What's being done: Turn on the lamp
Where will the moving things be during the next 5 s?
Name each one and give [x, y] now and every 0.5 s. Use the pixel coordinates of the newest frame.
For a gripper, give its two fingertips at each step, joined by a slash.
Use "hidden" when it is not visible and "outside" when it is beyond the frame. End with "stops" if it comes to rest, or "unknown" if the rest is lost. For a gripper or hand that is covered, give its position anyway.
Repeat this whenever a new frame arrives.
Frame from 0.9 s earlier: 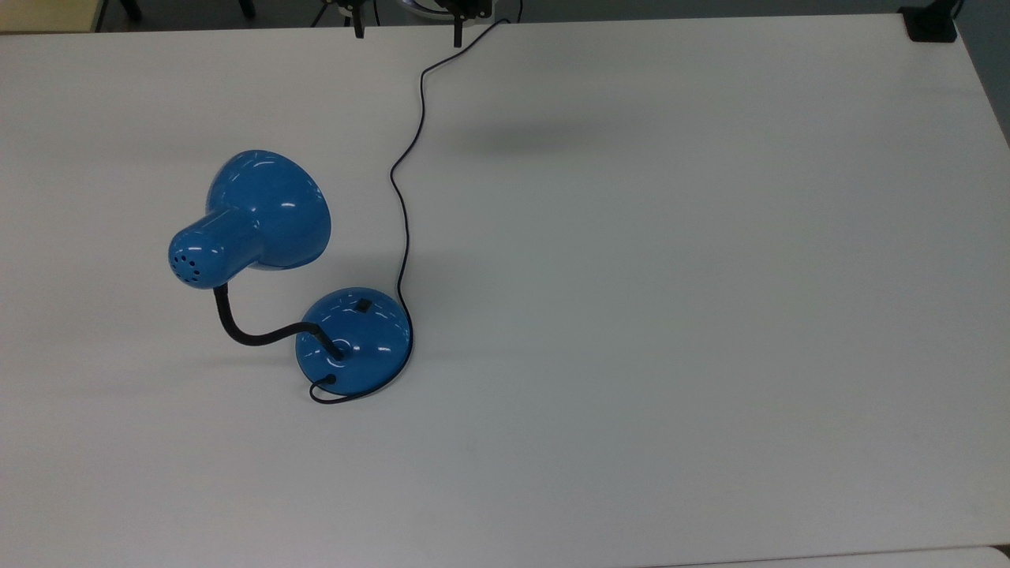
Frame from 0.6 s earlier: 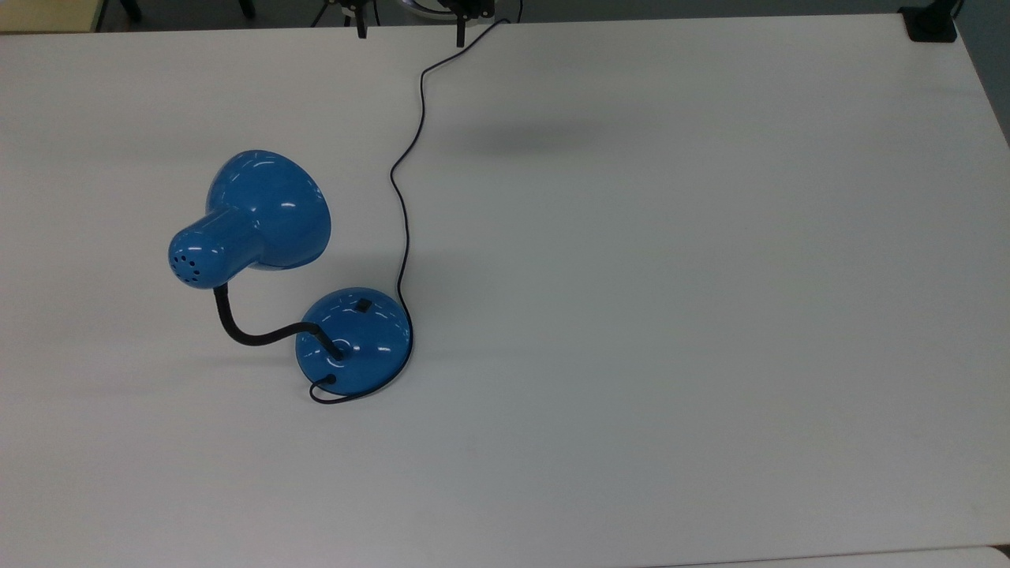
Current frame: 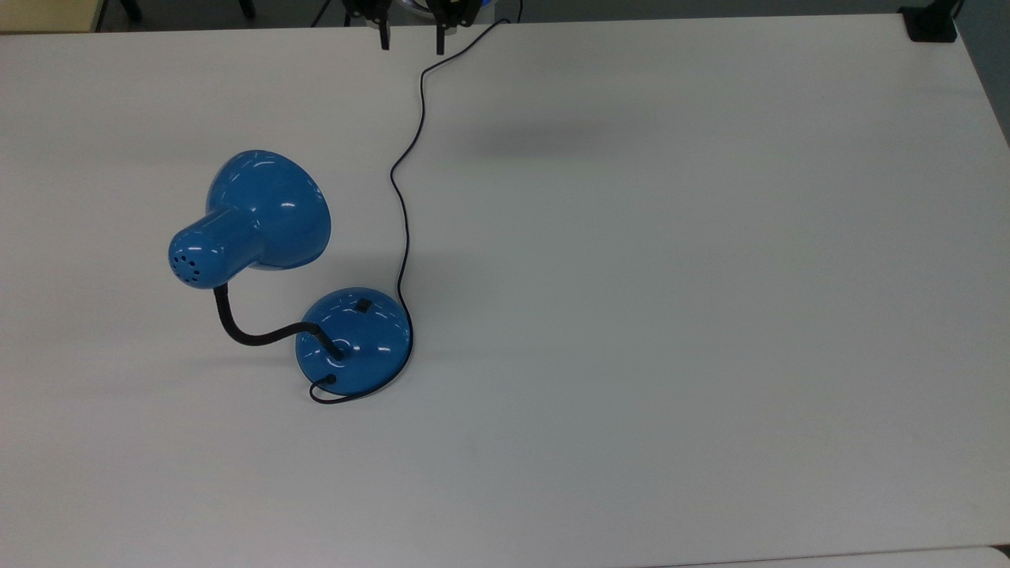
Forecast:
black robot gripper: [385, 47]/[440, 52] [405, 59]/[412, 60] [375, 143]/[383, 145] [363, 217]/[371, 218] [350, 268]/[357, 270] [347, 290]/[353, 291] [353, 303]/[359, 304] [357, 314]/[363, 316] [357, 318]/[364, 320] [459, 261]/[465, 262] [478, 195]/[488, 197]

